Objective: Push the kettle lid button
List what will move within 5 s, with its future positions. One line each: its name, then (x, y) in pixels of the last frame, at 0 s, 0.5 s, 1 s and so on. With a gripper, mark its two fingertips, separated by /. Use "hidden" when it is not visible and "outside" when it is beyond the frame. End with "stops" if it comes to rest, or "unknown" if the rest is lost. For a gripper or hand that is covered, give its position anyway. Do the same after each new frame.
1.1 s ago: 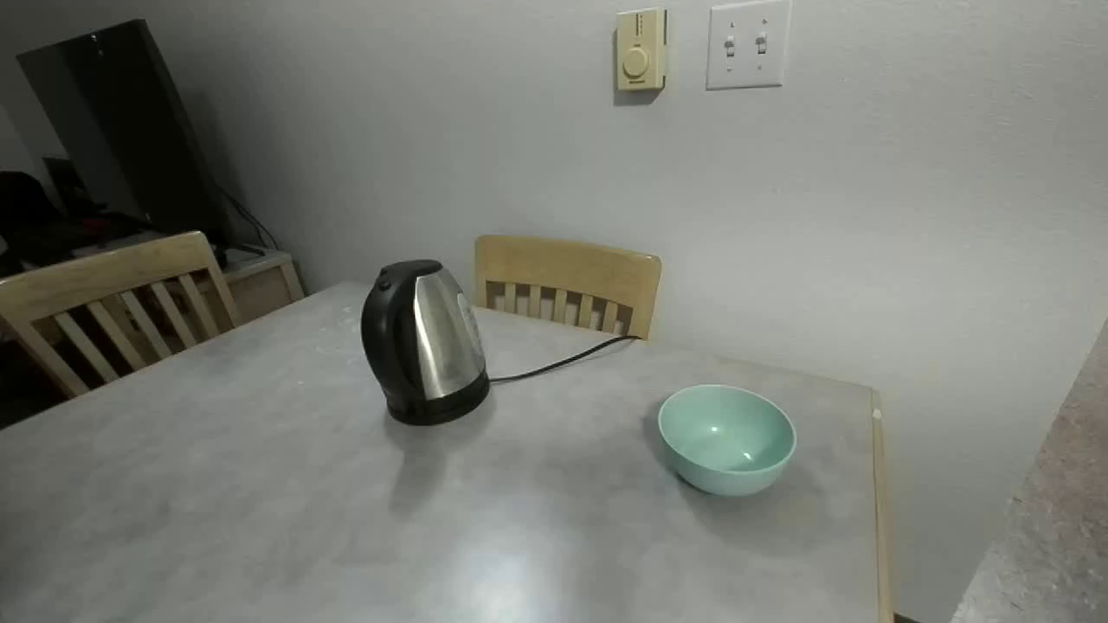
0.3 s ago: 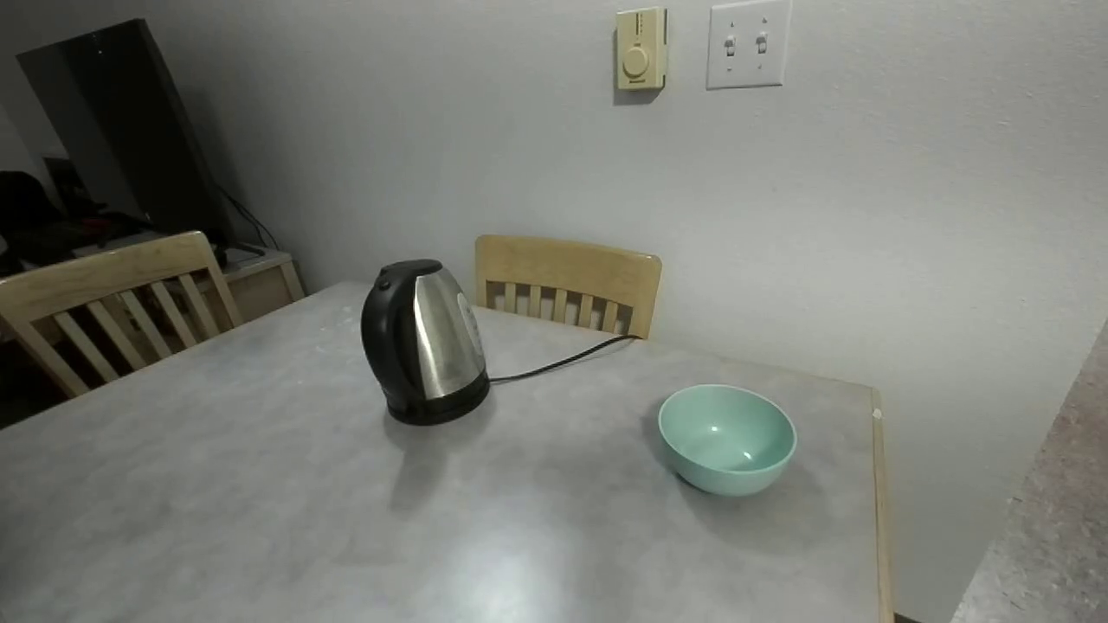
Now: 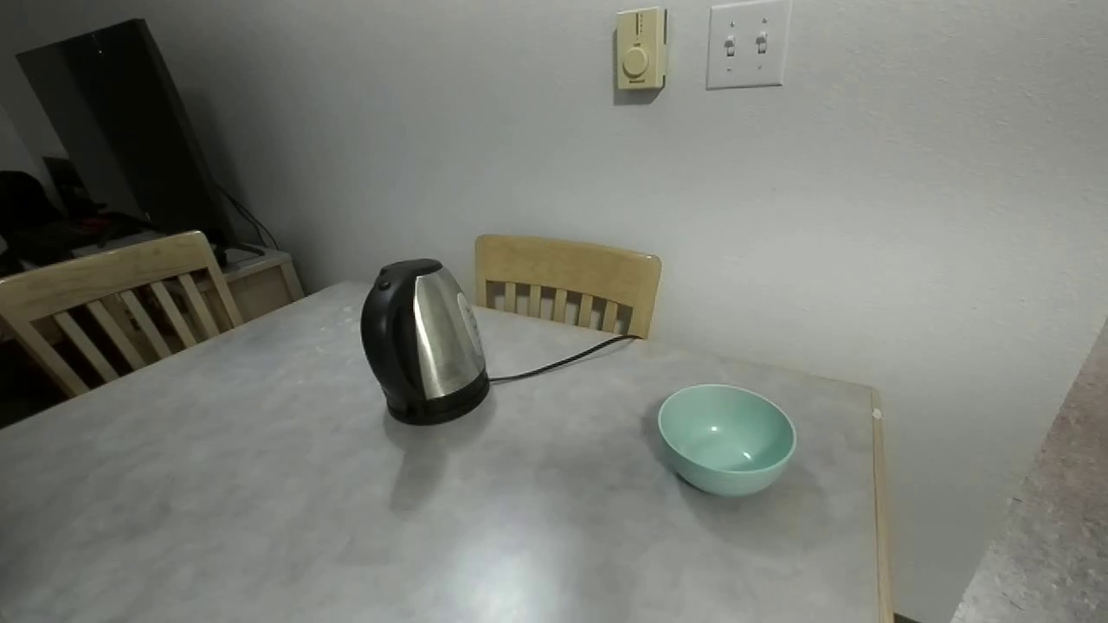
gripper: outside outside (210, 189)/(134, 178) (279, 254)/(203, 233) (297, 259)/(224, 240) (323, 252)/(249, 243) (370, 241)/(301, 241) (403, 261)/(336, 263) (418, 272)/(383, 273) (405, 269)/(405, 270) (401, 287)/(400, 287)

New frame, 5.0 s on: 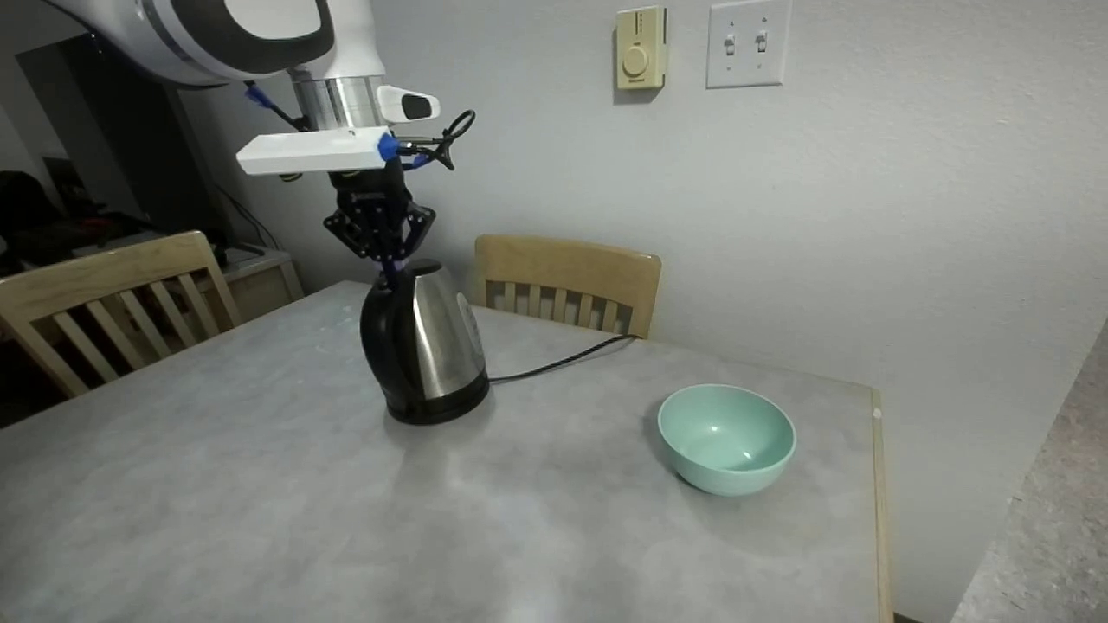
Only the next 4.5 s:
black kettle lid: (410, 268) (410, 268) (410, 268) (409, 267) (398, 244) stops
gripper: (401, 287)/(400, 287) (401, 278)/(400, 278) (390, 276)/(389, 276) (381, 281)/(380, 281) (378, 293)/(377, 293) (379, 286)/(378, 286) (376, 259)/(375, 259) (383, 255)/(370, 255) (402, 249)/(353, 249) (407, 243)/(343, 242)

